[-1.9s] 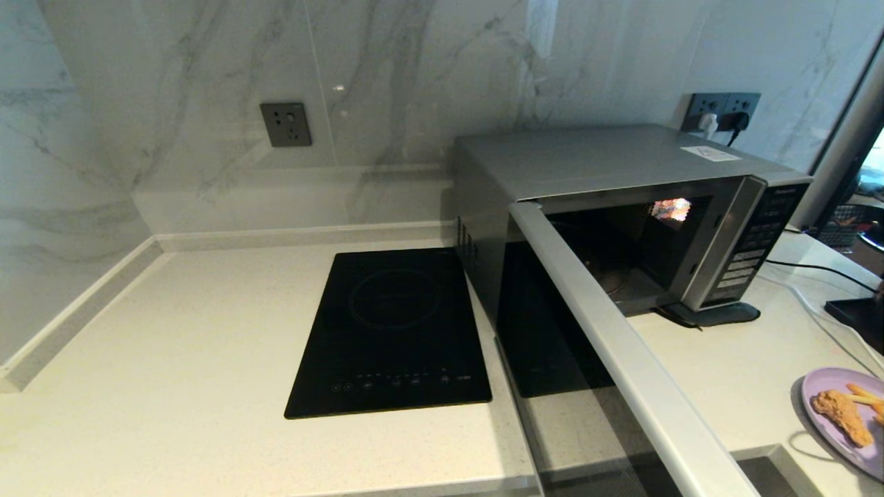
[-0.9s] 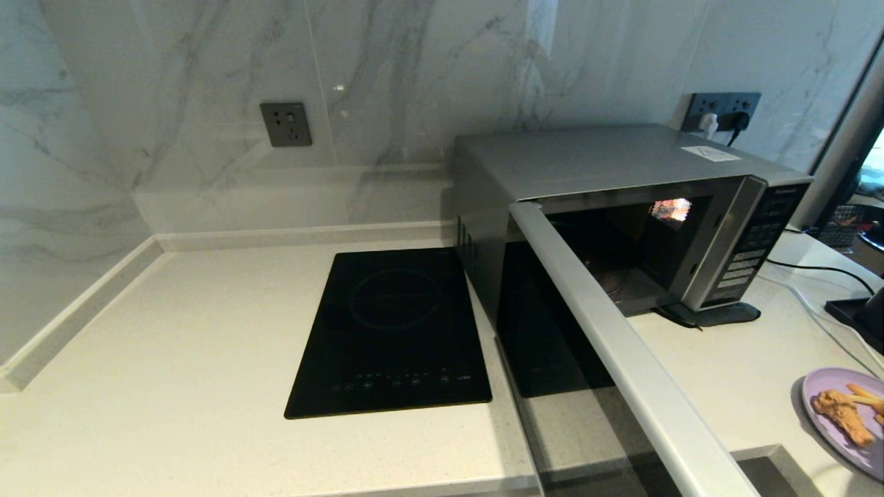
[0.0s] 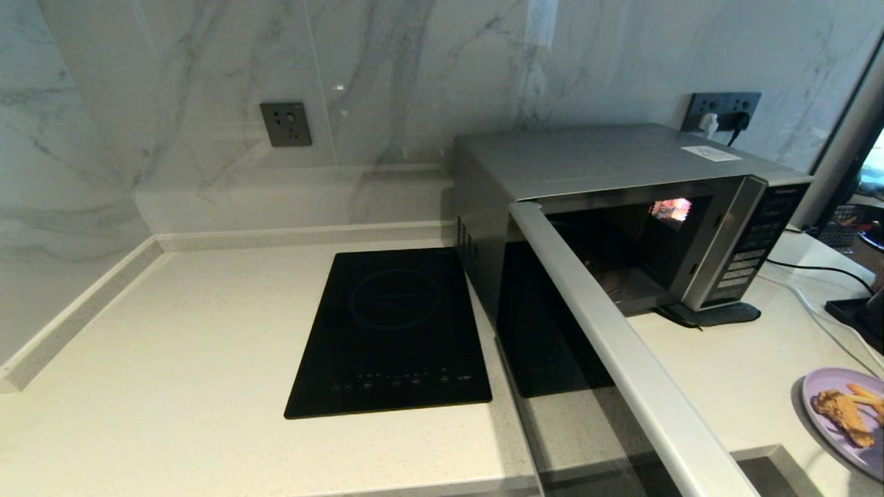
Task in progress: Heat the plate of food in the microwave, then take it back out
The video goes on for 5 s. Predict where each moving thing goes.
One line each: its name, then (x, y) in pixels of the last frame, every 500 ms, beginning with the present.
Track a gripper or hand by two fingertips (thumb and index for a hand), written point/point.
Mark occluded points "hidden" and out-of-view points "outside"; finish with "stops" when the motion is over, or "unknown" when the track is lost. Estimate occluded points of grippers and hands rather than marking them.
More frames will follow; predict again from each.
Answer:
purple plate with fried chicken and fries: (860, 422) (860, 422) (869, 417) (869, 415) (866, 414) (862, 411) (858, 405) (855, 393) (847, 370) (818, 342) (775, 318)
black tray with cups and sachets: (879, 322) (860, 305) (844, 288) (838, 281) stops
black electric kettle: hidden (867, 265) (838, 237) (824, 224) (815, 217) (809, 213) stops
robot's right gripper: outside outside outside outside outside outside outside outside outside outside (851, 363)/(852, 364)

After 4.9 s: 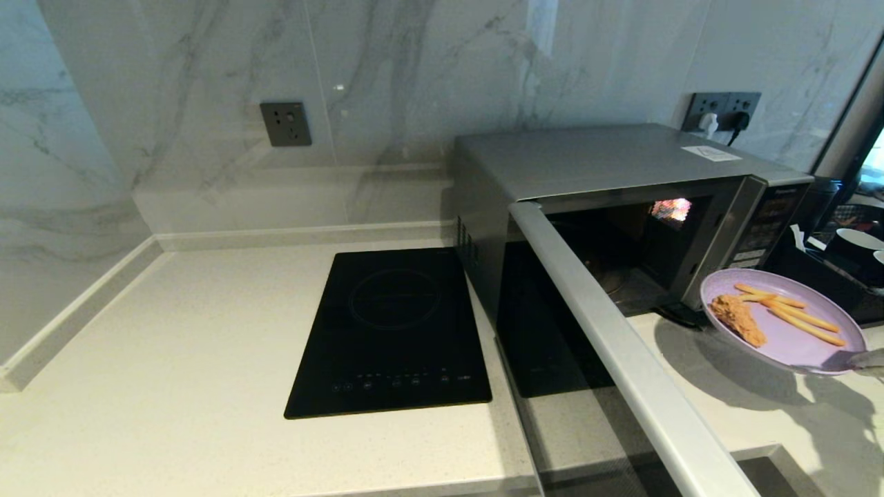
purple plate with fried chicken and fries: (782, 322) (730, 297) (684, 284) (647, 275) (624, 266) (606, 260) (597, 263) (591, 265) stops
robot's right gripper: (859, 366)/(860, 368) (805, 337)/(806, 338) (752, 316)/(753, 317) (704, 298)/(706, 300) (675, 285)/(676, 286) (648, 280)/(649, 281) (631, 288)/(632, 289) (625, 283)/(635, 296) (624, 275)/(650, 307) (682, 292)/(730, 337) (863, 337)/outside

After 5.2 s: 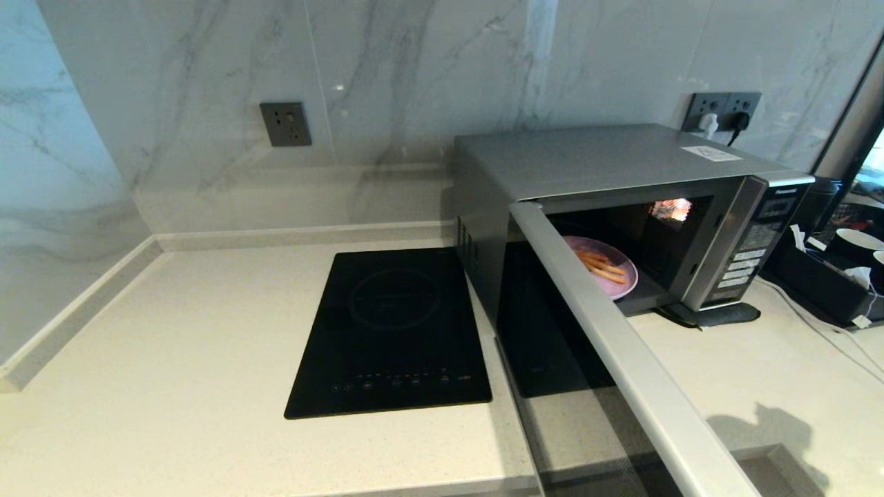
silver microwave door with dark glass: (605, 392) (605, 392) (605, 392) (605, 392) (605, 392) (605, 392) (609, 393) (626, 392) (648, 376) (670, 360) (679, 337)
robot's right gripper: outside outside outside outside (860, 271)/(859, 273) (722, 376)/(723, 377) (671, 452)/(673, 452) (677, 445)/(680, 445) (730, 387)/(732, 387) (786, 361)/(789, 361) (769, 289)/(772, 290)

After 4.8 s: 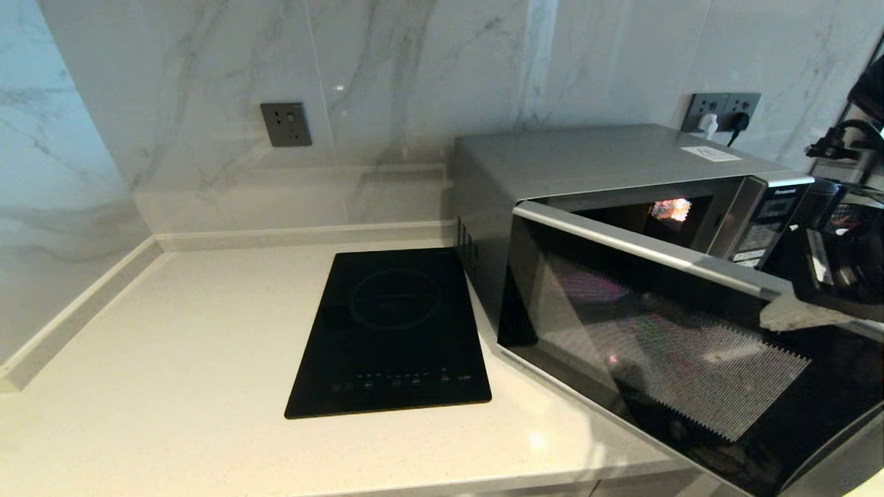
silver microwave door with dark glass: (684, 351) (672, 317) (660, 283) (645, 270) (637, 266) stops
human hand: outside outside outside outside outside (856, 346)/(874, 334) (841, 334)/(870, 312) (830, 326)/(867, 297) outside outside outside
robot's right gripper: (773, 318)/(776, 319) (769, 266)/(772, 266) (769, 236)/(771, 237) (752, 202)/(754, 203) (734, 199)/(736, 200) (724, 193)/(726, 193) (740, 201)/(742, 202) (877, 256)/(879, 257) outside outside outside

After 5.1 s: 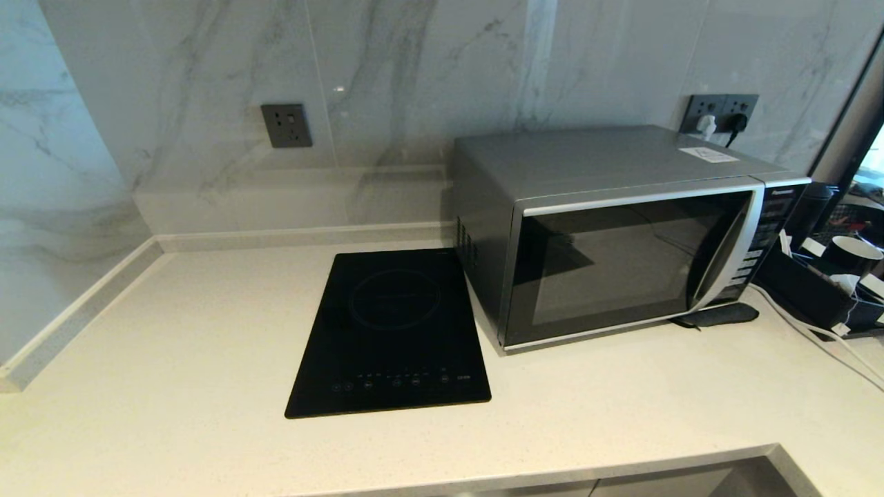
human hand: outside (862, 283)/(847, 269) outside outside outside outside (830, 181)/(827, 210) outside outside outside outside
robot's right gripper: outside outside outside outside (833, 336)/(834, 337) (789, 319)/(790, 320) (747, 308)/(748, 309) (740, 293)/(741, 294) (733, 291)/(734, 292) (757, 283)/(758, 284) (837, 269)/(838, 271)

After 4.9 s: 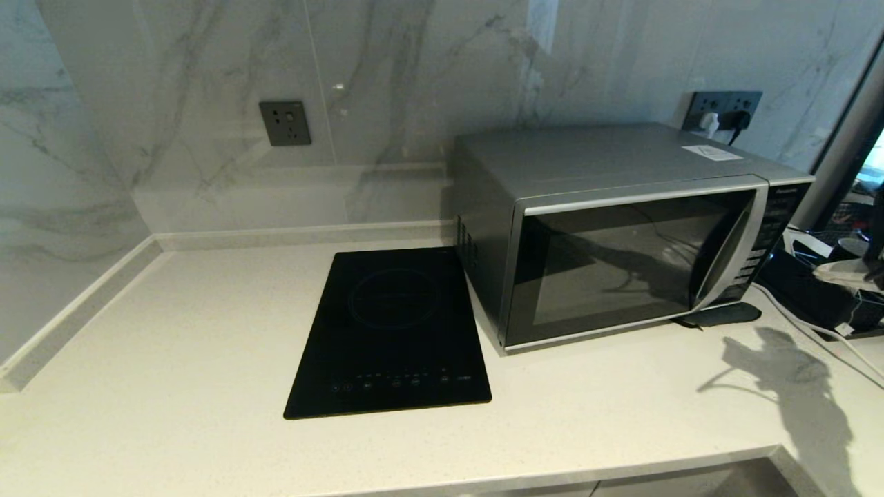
black electric kettle: hidden (840, 177) (815, 200) (804, 213) stops
human hand: outside outside (819, 170)/(829, 202) (819, 173)/(831, 203) (827, 191)/(813, 187) (828, 210)/(796, 172) (817, 195)/(803, 172) (839, 222)/(831, 206) outside outside (852, 250)/(840, 240)
robot's right gripper: (821, 272)/(822, 273) outside outside outside outside outside outside stops

